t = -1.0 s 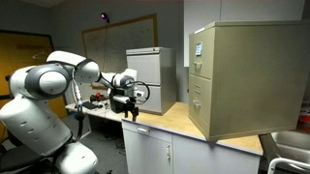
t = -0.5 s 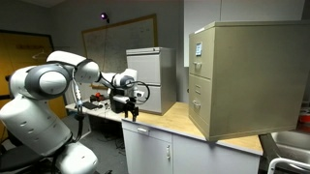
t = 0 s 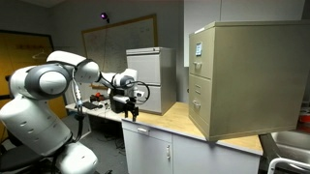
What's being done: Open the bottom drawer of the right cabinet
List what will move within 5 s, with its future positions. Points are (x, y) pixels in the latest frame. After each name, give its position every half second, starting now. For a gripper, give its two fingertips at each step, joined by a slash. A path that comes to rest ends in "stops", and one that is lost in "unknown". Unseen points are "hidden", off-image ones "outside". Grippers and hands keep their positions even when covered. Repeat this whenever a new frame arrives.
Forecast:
gripper: (134, 121)/(127, 118) (138, 119)/(131, 115) (147, 107)/(143, 101) (160, 100)/(157, 92) (175, 102)/(175, 93) (184, 105)/(188, 96) (190, 108)/(195, 99) (191, 112)/(196, 104) (192, 109)/(195, 104) (194, 106)/(195, 104) (193, 105)/(194, 104)

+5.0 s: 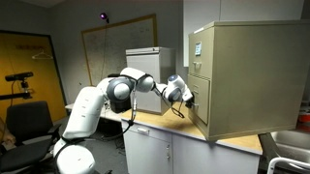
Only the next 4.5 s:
olive metal file drawer: (199, 99) (195, 100) (190, 101) (185, 103) (180, 104) stops
gripper: (193, 105)/(194, 104) (187, 105)/(187, 105) (175, 106)/(175, 106) (161, 108)/(161, 108) (147, 113)/(147, 109) (144, 118)/(145, 109) (143, 119)/(145, 109) (142, 118)/(145, 108) (138, 104)/(141, 94) (132, 102)/(135, 92)

